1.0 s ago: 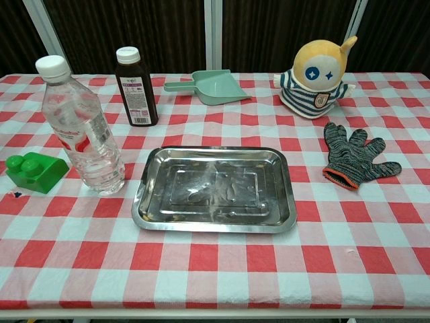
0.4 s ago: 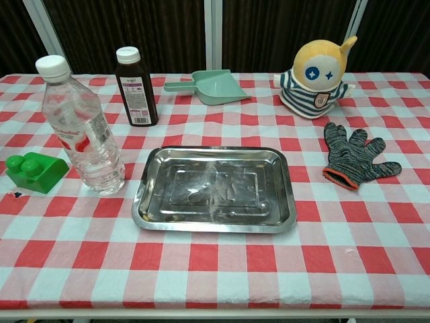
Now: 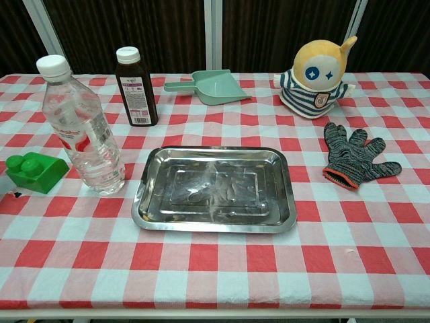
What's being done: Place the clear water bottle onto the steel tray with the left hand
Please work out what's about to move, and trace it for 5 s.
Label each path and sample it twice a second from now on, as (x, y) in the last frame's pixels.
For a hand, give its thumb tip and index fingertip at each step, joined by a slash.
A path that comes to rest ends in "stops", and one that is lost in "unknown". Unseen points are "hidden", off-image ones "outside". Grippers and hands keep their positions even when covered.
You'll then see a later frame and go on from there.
clear water bottle: (83, 129) (83, 129) (83, 129) (84, 129) (85, 124) (89, 35) (102, 3) (86, 54) (97, 44) (124, 54) (149, 78)
left robot hand: outside (44, 146)/(46, 80) (78, 148)/(81, 94) (98, 131)/(103, 90) (103, 115)/(101, 92) outside outside (110, 36)/(108, 8) (116, 24)/(112, 0) (146, 32)/(142, 5) (173, 61)/(172, 32)

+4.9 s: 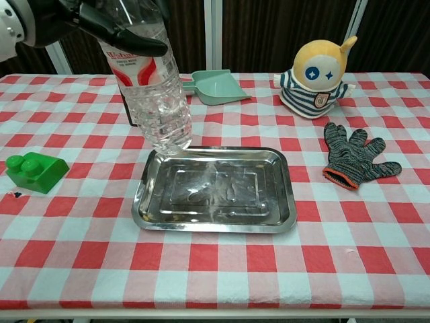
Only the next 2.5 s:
clear water bottle: (144, 71) (169, 110) (171, 133) (168, 135) stops
left robot hand: (167, 49)/(167, 20) (194, 110)/(194, 81) (196, 137)/(196, 106) (196, 126)/(210, 46) (175, 11)/(181, 0) outside

